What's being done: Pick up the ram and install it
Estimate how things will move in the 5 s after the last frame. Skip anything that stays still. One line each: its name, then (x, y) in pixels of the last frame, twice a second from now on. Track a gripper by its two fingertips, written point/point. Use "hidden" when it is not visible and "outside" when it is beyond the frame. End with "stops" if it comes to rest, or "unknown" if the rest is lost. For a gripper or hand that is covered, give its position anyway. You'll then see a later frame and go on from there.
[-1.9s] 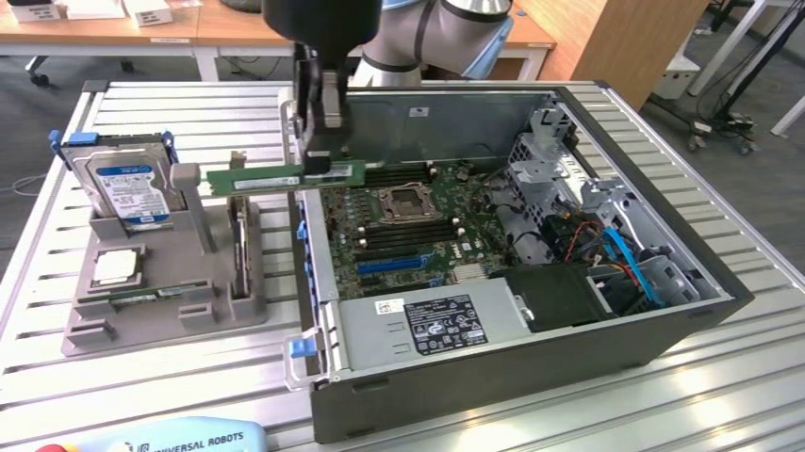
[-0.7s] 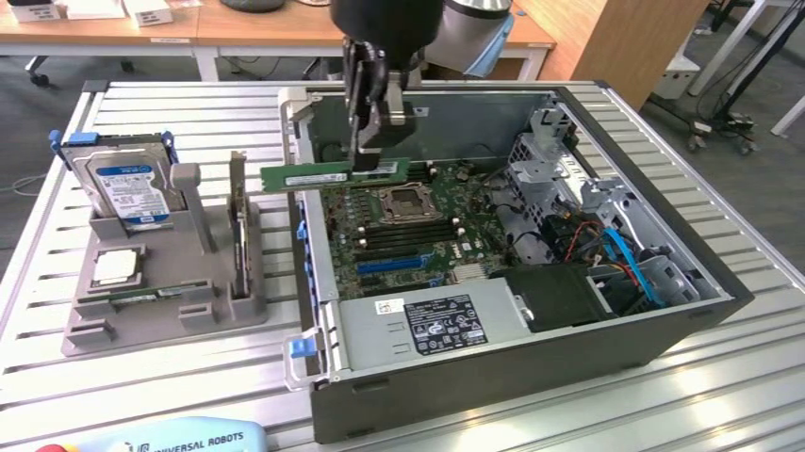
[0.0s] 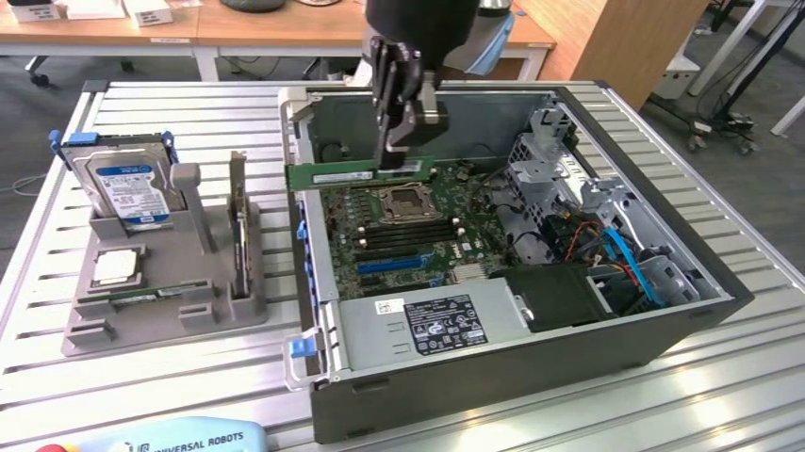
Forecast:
green RAM stick: (360, 173) (380, 172) (399, 170) (416, 169) (430, 168) (436, 168) (443, 167) (441, 163) (437, 156) (433, 149) (430, 143)
black robot gripper: (391, 168)/(390, 162) (412, 167)/(410, 160) (431, 165)/(429, 159) (447, 164)/(445, 158) (461, 163)/(459, 157) (467, 163)/(464, 156) (472, 162)/(469, 156) (470, 157)/(468, 152) (466, 151)/(464, 146) (462, 144)/(459, 139) (458, 138)/(456, 133)

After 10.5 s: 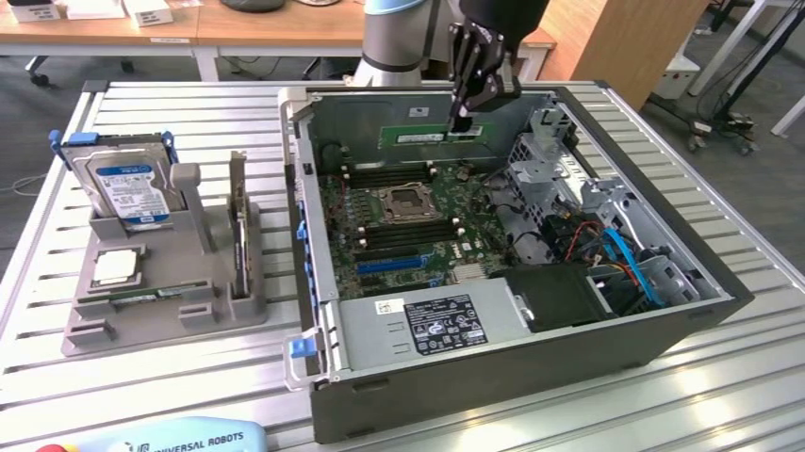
green RAM stick: (435, 136) (434, 140) (432, 145) (431, 149) (431, 150) (431, 151) (431, 152) (431, 152) (431, 152) (430, 157) (429, 163)
black robot gripper: (462, 131)/(459, 126) (460, 135)/(458, 130) (459, 140)/(456, 135) (458, 144)/(455, 139) (457, 145)/(455, 140) (457, 147)/(454, 142) (457, 147)/(454, 142) (457, 147)/(454, 142) (457, 147)/(454, 142) (455, 153)/(452, 148) (453, 159)/(450, 154)

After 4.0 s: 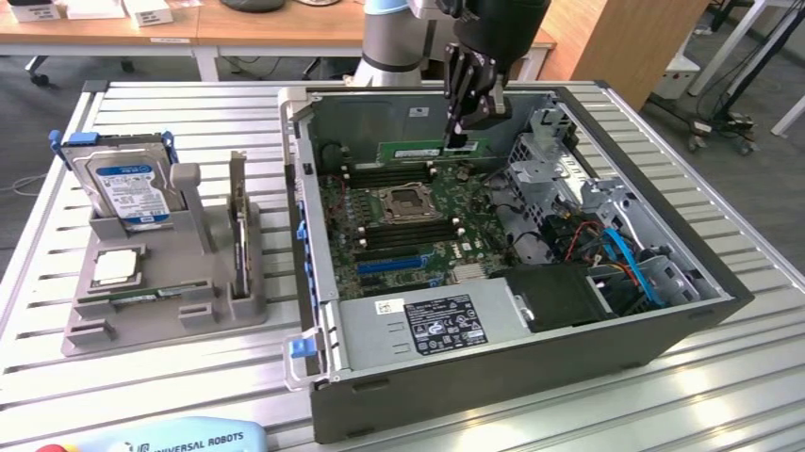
green RAM stick: (431, 152) (430, 157) (429, 163) (427, 168) (427, 172) (426, 176) (425, 180) (424, 184) (424, 188) stops
black robot gripper: (457, 147)/(454, 142) (455, 153)/(452, 148) (453, 159)/(450, 154) (451, 164)/(449, 159) (450, 168)/(448, 163) (449, 172)/(446, 167) (448, 176)/(445, 171) (446, 180)/(444, 175) (445, 183)/(443, 178) (444, 186)/(442, 181) (444, 190)/(441, 185)

